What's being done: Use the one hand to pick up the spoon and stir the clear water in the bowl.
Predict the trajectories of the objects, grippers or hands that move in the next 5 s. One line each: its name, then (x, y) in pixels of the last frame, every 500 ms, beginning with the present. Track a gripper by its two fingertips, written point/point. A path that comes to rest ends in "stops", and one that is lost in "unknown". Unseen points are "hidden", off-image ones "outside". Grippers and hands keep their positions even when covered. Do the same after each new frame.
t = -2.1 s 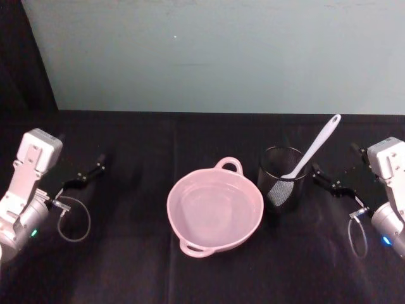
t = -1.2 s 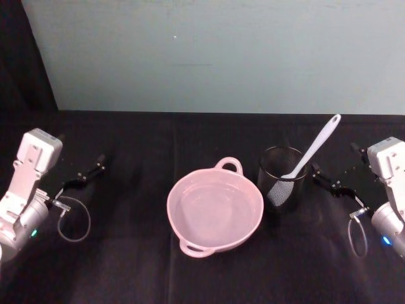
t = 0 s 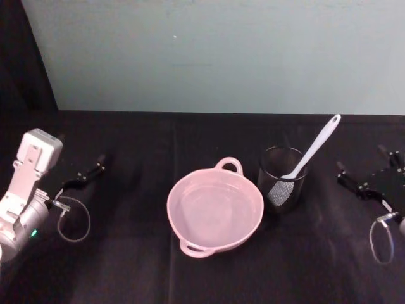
light grey silicone spatula: (304, 161) (304, 161) (304, 161) (304, 161) (304, 161) (304, 161) (304, 161) (304, 161) (303, 161) (307, 153) (308, 130)
robot's right gripper: (341, 167)/(380, 150) (346, 158)/(379, 154) (329, 146)/(353, 150) (319, 139)/(343, 143) (313, 136)/(337, 138) (306, 133)/(330, 136) (306, 133)/(329, 136) (312, 133)/(324, 135) (318, 135)/(321, 135) (319, 131)/(323, 131) (320, 101)/(324, 99)

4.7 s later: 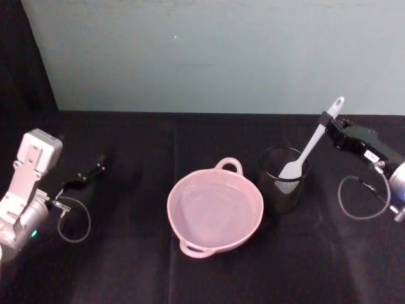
light grey silicone spatula: (309, 148) (308, 119) (278, 109) (242, 116) (221, 136) (212, 163) (210, 176) (211, 178) (213, 178) (213, 179) (200, 186)
robot's right gripper: (323, 119)/(327, 118) (317, 89)/(322, 87) (285, 71)/(289, 68) (236, 88)/(240, 84) (221, 110)/(224, 105) (213, 142)/(216, 137) (207, 161)/(210, 156) (208, 160)/(211, 155) (208, 160)/(211, 155) (211, 163)/(214, 157) (196, 174)/(199, 169)

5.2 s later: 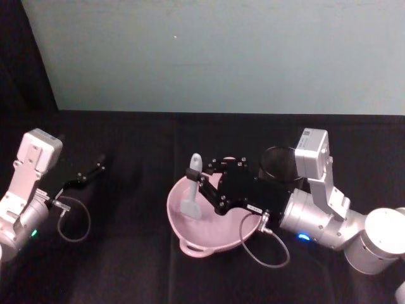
light grey silicone spatula: (192, 188) (196, 164) (227, 156) (231, 177) (191, 185) (203, 181) (216, 177) (217, 175) (188, 172) (213, 156) (234, 161)
robot's right gripper: (190, 173)/(193, 168) (191, 146)/(195, 141) (224, 138)/(228, 133) (228, 159)/(232, 155) (188, 165)/(192, 160) (204, 138)/(208, 134) (239, 134)/(243, 130) (210, 161)/(214, 157) (176, 151)/(180, 146) (208, 131)/(212, 127) (233, 140)/(237, 137)

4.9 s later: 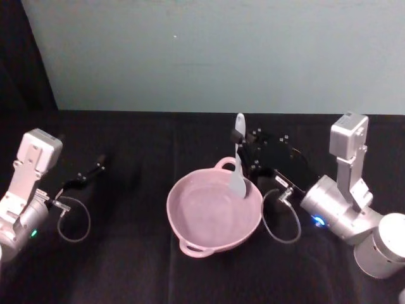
light grey silicone spatula: (239, 158) (214, 170) (206, 169) (218, 165) (222, 182) (197, 181) (207, 165) (233, 166) (212, 181) (207, 169) (220, 160)
robot's right gripper: (234, 135)/(239, 132) (212, 162)/(216, 158) (196, 145)/(201, 141) (227, 132)/(231, 129) (231, 154)/(235, 150) (189, 160)/(193, 156) (201, 139)/(205, 136) (235, 141)/(239, 137) (212, 162)/(216, 159) (187, 148)/(192, 144) (223, 130)/(227, 127)

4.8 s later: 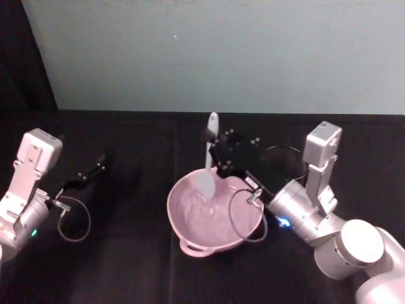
light grey silicone spatula: (208, 158) (239, 162) (216, 178) (199, 178) (220, 162) (234, 170) (215, 177) (199, 167) (227, 162) (234, 154) (259, 134)
robot's right gripper: (206, 134)/(210, 131) (243, 135)/(247, 132) (217, 165)/(221, 161) (184, 154)/(188, 150) (219, 134)/(224, 131) (240, 144)/(245, 141) (198, 162)/(202, 158) (195, 144)/(199, 141) (226, 136)/(231, 133) (230, 133)/(234, 130) (263, 98)/(268, 95)

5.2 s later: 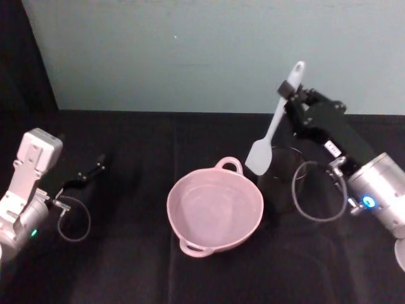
light grey silicone spatula: (275, 123) (310, 121) (311, 127) (303, 145) (295, 156) (294, 160) (296, 161) (297, 161) (298, 162) (300, 163) (302, 163)
robot's right gripper: (283, 89)/(288, 87) (324, 88)/(329, 87) (326, 95)/(330, 95) (316, 115)/(320, 115) (307, 128)/(311, 128) (306, 132)/(309, 132) (306, 135)/(309, 135) (302, 134)/(311, 134) (295, 134)/(317, 134) (293, 134)/(320, 134) (296, 142)/(327, 139)

